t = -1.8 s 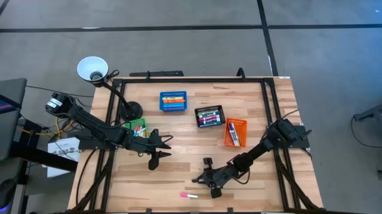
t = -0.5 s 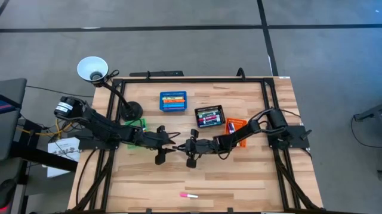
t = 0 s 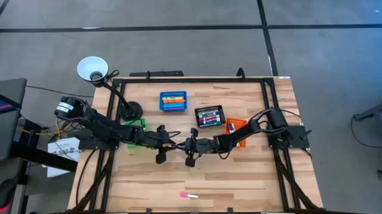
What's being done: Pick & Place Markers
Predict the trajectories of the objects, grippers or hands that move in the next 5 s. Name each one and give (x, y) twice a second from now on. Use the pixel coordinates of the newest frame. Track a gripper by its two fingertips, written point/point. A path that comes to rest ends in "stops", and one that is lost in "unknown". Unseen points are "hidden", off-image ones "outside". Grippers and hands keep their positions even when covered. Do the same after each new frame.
white marker with pink cap: (189, 195) (189, 195) (189, 195) (189, 195) (189, 195) (189, 195) (189, 195) (189, 195) (189, 195) (190, 196) (186, 186)
white marker with yellow cap: (177, 147) (176, 146) (174, 144) (156, 143) (139, 141) hidden hidden hidden hidden hidden hidden
robot's left gripper: (176, 144)/(176, 148) (176, 145)/(176, 147) (175, 145)/(175, 147) (149, 138)/(149, 140) (134, 138)/(134, 140) (132, 137)/(134, 141) (143, 136)/(145, 141) (157, 145)/(157, 148) stops
robot's right gripper: (177, 148)/(177, 146) (177, 148)/(177, 145) (179, 154)/(180, 145) (179, 153)/(181, 144) (179, 153)/(181, 144) (175, 163)/(175, 154) (186, 194)/(185, 184) (190, 197)/(190, 187) (191, 199)/(190, 189) (188, 194)/(188, 187) (182, 181)/(182, 180)

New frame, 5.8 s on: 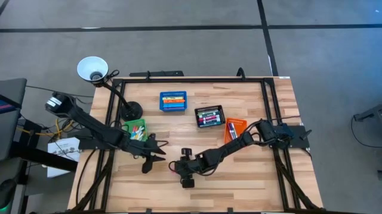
white marker with pink cap: (181, 171) (179, 169) (177, 168) (175, 168) (173, 168) (173, 169) (171, 167) (170, 166) (157, 154) (140, 139) (138, 138)
robot's left gripper: (165, 154)/(165, 159) (171, 166)/(170, 170) (174, 166)/(174, 171) (174, 165)/(173, 172) (174, 166)/(174, 169) (173, 167)/(173, 169) (174, 166)/(173, 169) (174, 166)/(174, 168) (163, 156)/(163, 158) (136, 137)/(136, 139) (136, 136)/(139, 141)

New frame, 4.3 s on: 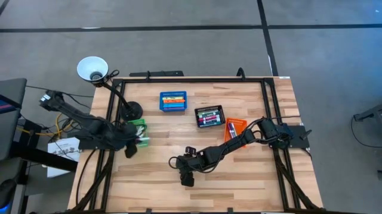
robot's left gripper: (143, 140)/(144, 142) (136, 137)/(137, 139) (142, 137)/(143, 142) (139, 122)/(140, 126) (144, 124)/(143, 129) (149, 123)/(149, 128) (148, 118)/(147, 123) (150, 120)/(150, 125) (154, 124)/(153, 128) stops
robot's right gripper: (180, 172)/(181, 164) (180, 172)/(181, 164) (187, 158)/(188, 151) (208, 149)/(208, 141) (230, 142)/(229, 136) (239, 135)/(239, 128) (239, 132)/(238, 127) (239, 129)/(239, 124) stops

